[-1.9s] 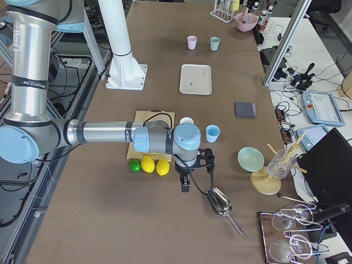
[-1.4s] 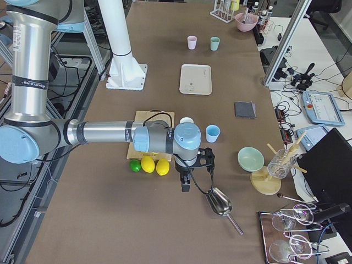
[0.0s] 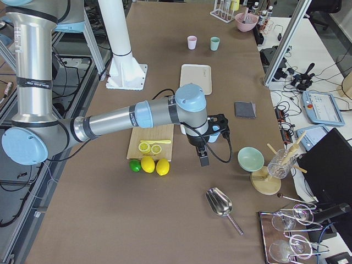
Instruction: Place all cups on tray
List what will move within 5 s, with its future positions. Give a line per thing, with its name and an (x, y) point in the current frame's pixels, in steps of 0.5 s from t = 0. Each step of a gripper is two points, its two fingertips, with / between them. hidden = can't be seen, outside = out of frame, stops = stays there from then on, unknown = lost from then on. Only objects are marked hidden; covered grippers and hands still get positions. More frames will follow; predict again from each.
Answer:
pink cup: (192, 42) (192, 42) (192, 42) (192, 42) (192, 42) (193, 43) (194, 43) (193, 49) (191, 55) (189, 62) (189, 64)
robot's left gripper: outside outside outside/(213, 2) (203, 20)/(202, 23) (197, 31)/(195, 36) (193, 37)/(193, 38) (192, 38)/(192, 38) (195, 44)/(195, 45) (192, 56)/(191, 56) (190, 58)/(190, 58) (192, 52)/(191, 55)
robot's right gripper: (200, 145)/(205, 164) (200, 148)/(205, 168) (205, 140)/(207, 158) (209, 129)/(207, 145) (208, 128)/(207, 144) (208, 128)/(207, 144) (208, 128)/(207, 144) (208, 129)/(207, 145) (208, 130)/(207, 146) (209, 130)/(208, 146) (214, 127)/(213, 143)

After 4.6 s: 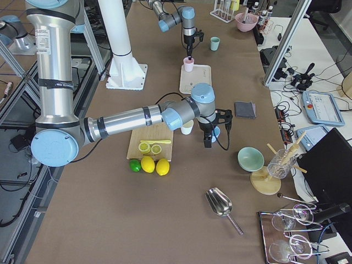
blue cup: (212, 134) (212, 134) (212, 134) (212, 132) (213, 129) (213, 125) (218, 109) (216, 94) (212, 87) (205, 85) (203, 84)
robot's left gripper: (190, 58)/(190, 58) (195, 47)/(194, 51) (203, 35)/(201, 40) (204, 33)/(202, 38) (204, 33)/(202, 38) (204, 34)/(202, 39) (206, 31)/(204, 36) (211, 20)/(209, 26) (214, 17)/(211, 22) stops
robot's right gripper: (210, 130)/(209, 146) (216, 126)/(215, 141) (219, 128)/(219, 141) (215, 129)/(215, 141) (212, 133)/(213, 141) (211, 134)/(211, 134) (218, 115)/(218, 116) (217, 95)/(216, 95) (208, 84)/(208, 85) (206, 79)/(204, 86) (213, 77)/(210, 87)

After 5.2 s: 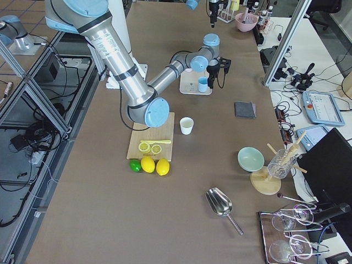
green cup: hidden hidden (215, 43) (213, 47) (210, 55) (207, 59) (206, 62) (204, 65) stops
white cup: (186, 125) (186, 125) (186, 125) (186, 125) (186, 125) (186, 125) (186, 125) (186, 125) (186, 125) (187, 124) (190, 117)
robot's left gripper: (216, 22)/(213, 27) (218, 28)/(215, 33) (216, 35)/(214, 39) (215, 38)/(215, 38) (212, 46)/(211, 46) (205, 57)/(205, 57) (204, 59)/(204, 60) (209, 44)/(207, 48) (213, 34)/(211, 39) stops
robot's right gripper: (216, 78)/(213, 89) (216, 83)/(214, 94) (213, 92)/(213, 105) (211, 106)/(212, 120) (205, 123)/(206, 137) (205, 127)/(205, 142) (205, 125)/(206, 140) (203, 121)/(203, 135) (194, 120)/(193, 133) (187, 123)/(186, 136) (187, 124)/(187, 129)

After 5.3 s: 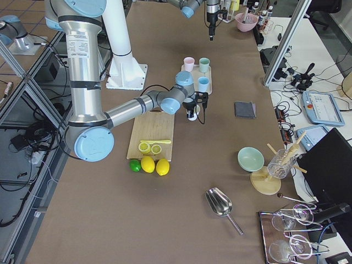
white cup: (193, 112) (191, 98) (189, 83) (188, 82) (188, 84) (188, 84) hidden hidden hidden hidden (188, 84)
robot's left gripper: (213, 34)/(211, 39) (216, 30)/(213, 35) (222, 21)/(220, 27) (224, 19)/(221, 25) (223, 17)/(221, 23) (225, 2)/(223, 9) outside outside outside stops
robot's right gripper: (192, 117)/(192, 117) (193, 94)/(193, 94) (188, 83)/(188, 83) (188, 82)/(188, 83) (195, 75)/(192, 84) (210, 84)/(209, 95) (221, 110)/(224, 122) (215, 136)/(220, 153) (198, 162)/(200, 181) (193, 168)/(194, 188) (183, 180)/(181, 201)

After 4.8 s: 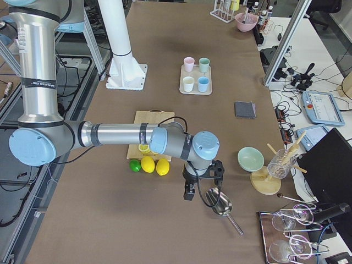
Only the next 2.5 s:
robot's right gripper: (188, 174)/(187, 194) (181, 183)/(180, 204) (184, 179)/(184, 199) stops

